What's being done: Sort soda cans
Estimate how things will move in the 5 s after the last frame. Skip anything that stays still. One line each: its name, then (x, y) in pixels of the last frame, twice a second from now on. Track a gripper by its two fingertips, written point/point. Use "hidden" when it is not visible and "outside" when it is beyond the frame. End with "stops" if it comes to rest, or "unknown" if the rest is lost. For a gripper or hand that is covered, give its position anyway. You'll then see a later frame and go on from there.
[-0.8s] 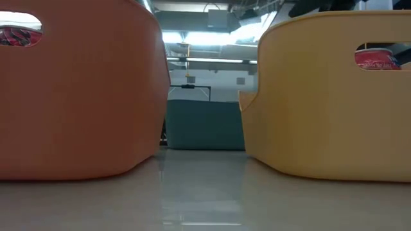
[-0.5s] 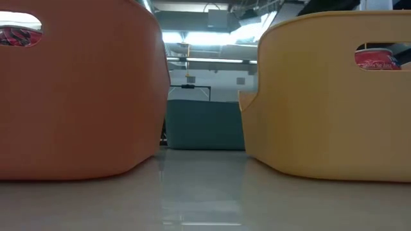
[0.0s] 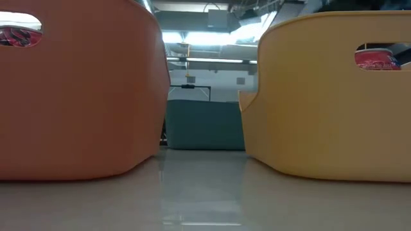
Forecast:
left gripper: outside outside (6, 42)/(48, 42) (6, 51)/(48, 51) (6, 56)/(48, 56) stops
right gripper: (305, 37)/(342, 37) (323, 46)/(362, 46) (340, 55)/(382, 55) (353, 63)/(393, 63) (356, 67)/(397, 67) stops

